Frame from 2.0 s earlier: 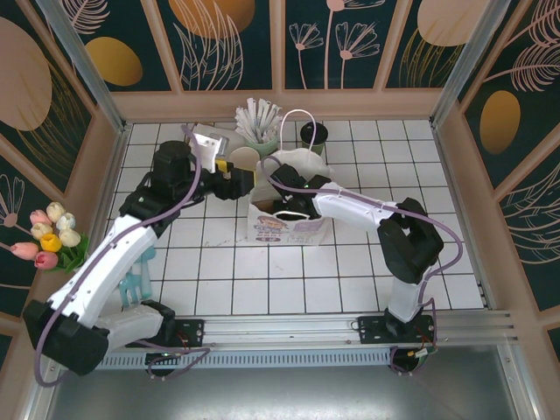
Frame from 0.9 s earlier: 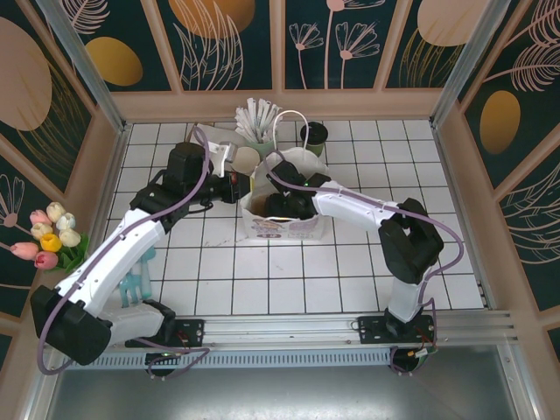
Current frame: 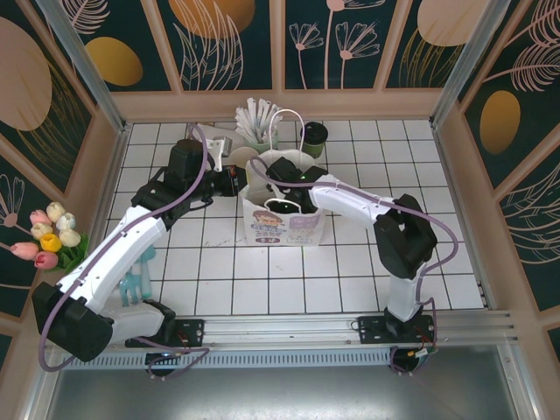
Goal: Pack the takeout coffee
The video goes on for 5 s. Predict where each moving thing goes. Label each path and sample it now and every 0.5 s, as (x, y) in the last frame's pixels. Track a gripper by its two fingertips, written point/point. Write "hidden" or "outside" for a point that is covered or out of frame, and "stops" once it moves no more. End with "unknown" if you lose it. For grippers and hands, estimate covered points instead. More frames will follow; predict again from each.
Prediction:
white printed paper bag: (284, 199) (283, 198) (283, 204) (283, 203) (284, 201) (284, 200) (284, 200) (284, 199) (281, 202) (274, 209) (268, 208)
robot's left gripper: (247, 175)/(247, 175) (245, 173)/(245, 173) (244, 174)/(245, 174) (245, 174)/(245, 174) (245, 176)/(245, 176) (246, 176)/(246, 176) (247, 176)/(247, 176) (249, 177)/(249, 177) (247, 172)/(247, 172) (241, 165)/(243, 165) (187, 146)/(221, 145)
robot's right gripper: (278, 222)/(288, 218) (279, 226)/(289, 221) (280, 231)/(290, 225) (282, 222)/(294, 213) (270, 204)/(286, 188) (281, 168)/(299, 145) (305, 168)/(320, 145) (306, 172)/(314, 155) (304, 173)/(308, 166) (289, 177)/(289, 177) (291, 178)/(291, 177)

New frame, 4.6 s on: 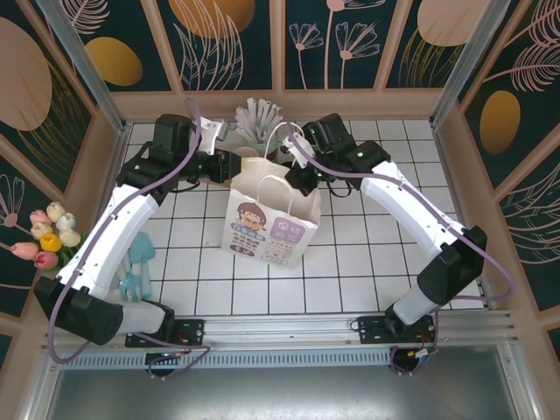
white printed paper bag: (272, 211) (267, 207) (263, 203) (258, 199) stops
robot's left gripper: (239, 162)/(243, 163) (168, 146)/(204, 140) (156, 202)/(184, 181) (183, 212)/(205, 190) (192, 214)/(214, 193) (194, 213)/(215, 192) (173, 203)/(194, 180) (171, 196)/(193, 174) (168, 195)/(192, 174) (169, 196)/(194, 175) (172, 196)/(197, 176)
robot's right gripper: (288, 178)/(288, 178) (292, 178)/(293, 178) (285, 181)/(286, 181) (276, 182)/(280, 182) (273, 190)/(285, 190) (279, 172)/(311, 164) (349, 120)/(381, 127) (318, 131)/(343, 132) (311, 130)/(333, 127) (307, 134)/(328, 130) (304, 135)/(324, 131)

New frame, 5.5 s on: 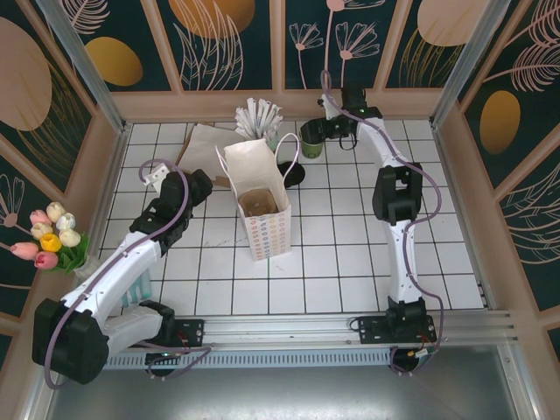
green coffee cup with black lid: (312, 140) (312, 140) (315, 146) (323, 167) (325, 190) (325, 212) (326, 222) stops
robot's left gripper: (172, 196)/(198, 177) (173, 196)/(199, 177) (172, 194)/(198, 176) (172, 188)/(198, 170) (173, 183)/(199, 166) (176, 182)/(202, 166) (176, 184)/(201, 167) (173, 184)/(198, 167) (172, 186)/(197, 168) (169, 188)/(194, 170) (172, 190)/(198, 172)
robot's right gripper: (302, 134)/(322, 130) (303, 134)/(321, 131) (306, 137)/(322, 134) (316, 158)/(333, 157) (316, 200)/(333, 196) (318, 214)/(336, 211) (318, 217)/(338, 211) (319, 219)/(344, 213) (324, 207)/(351, 204) (316, 200)/(347, 204) (313, 215)/(345, 216)

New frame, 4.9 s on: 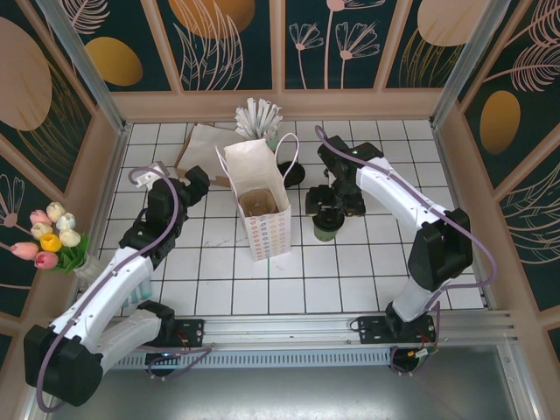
green coffee cup with black lid: (327, 222) (327, 222) (327, 222) (327, 222) (327, 222) (328, 221) (330, 218) (337, 208) (341, 198) (315, 146) (280, 147)
robot's left gripper: (171, 189)/(196, 171) (174, 190)/(200, 173) (176, 191)/(202, 175) (176, 193)/(202, 177) (176, 193)/(202, 177) (176, 194)/(203, 178) (177, 194)/(204, 178) (174, 166)/(200, 147) (200, 154)/(225, 139) (177, 149)/(205, 133) (172, 134)/(202, 120)
robot's right gripper: (314, 214)/(347, 215) (314, 218)/(346, 219) (312, 222)/(344, 222) (314, 224)/(346, 222) (312, 222)/(344, 219) (314, 225)/(345, 222) (317, 219)/(345, 218) (326, 207)/(356, 207) (333, 203)/(363, 204) (314, 147)/(346, 147) (266, 146)/(298, 135)

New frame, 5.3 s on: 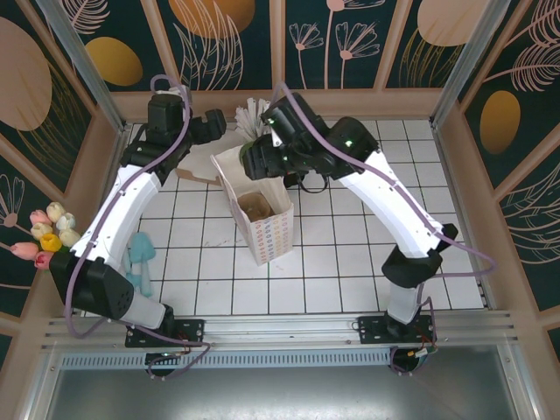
green coffee cup with black lid: (259, 157) (254, 179) (257, 190) (259, 193) (262, 195) (258, 196) (255, 198) (265, 196) (269, 191) (268, 201) (272, 211)
robot's left gripper: (185, 125)/(217, 117) (213, 121)/(241, 132) (227, 135)/(245, 146) (221, 133)/(245, 148) (227, 133)/(247, 154) (218, 122)/(242, 142) (227, 134)/(246, 155) (236, 148)/(243, 156) (240, 162)/(240, 162) (240, 163)/(240, 163) (232, 170)/(233, 171)
robot's right gripper: (253, 165)/(284, 157) (242, 182)/(273, 176) (244, 194)/(275, 189) (250, 199)/(281, 193) (249, 200)/(279, 194) (247, 203)/(276, 196) (241, 203)/(271, 196) (253, 202)/(283, 196) (258, 192)/(288, 187) (260, 207)/(287, 198) (268, 224)/(293, 212)

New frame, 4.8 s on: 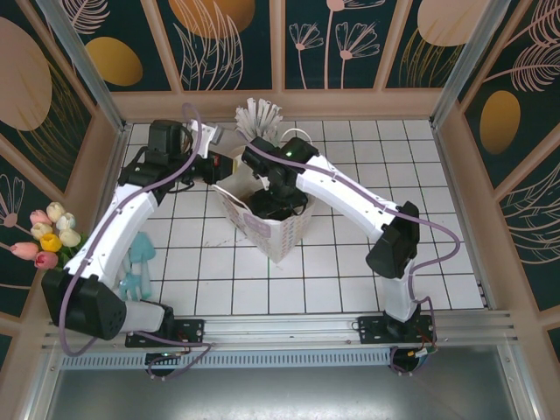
green coffee cup with black lid: (271, 209) (273, 215) (272, 220) (272, 221) (272, 220) (272, 220) (272, 220) (271, 220) (270, 220) (269, 220) hidden
robot's left gripper: (235, 164)/(235, 164) (228, 172)/(229, 172) (226, 172)/(226, 172) (227, 174)/(227, 174) (227, 172)/(227, 172) (225, 171)/(225, 171) (224, 170)/(224, 170) (223, 169)/(224, 169) (224, 163)/(224, 163) stops
robot's right gripper: (264, 218)/(290, 206) (269, 227)/(293, 213) (268, 230)/(290, 215) (265, 228)/(287, 212) (264, 226)/(287, 211) (264, 226)/(287, 212) (263, 226)/(286, 212) (263, 226)/(286, 212) (262, 228)/(286, 215) (261, 226)/(286, 214) (252, 208)/(280, 201)

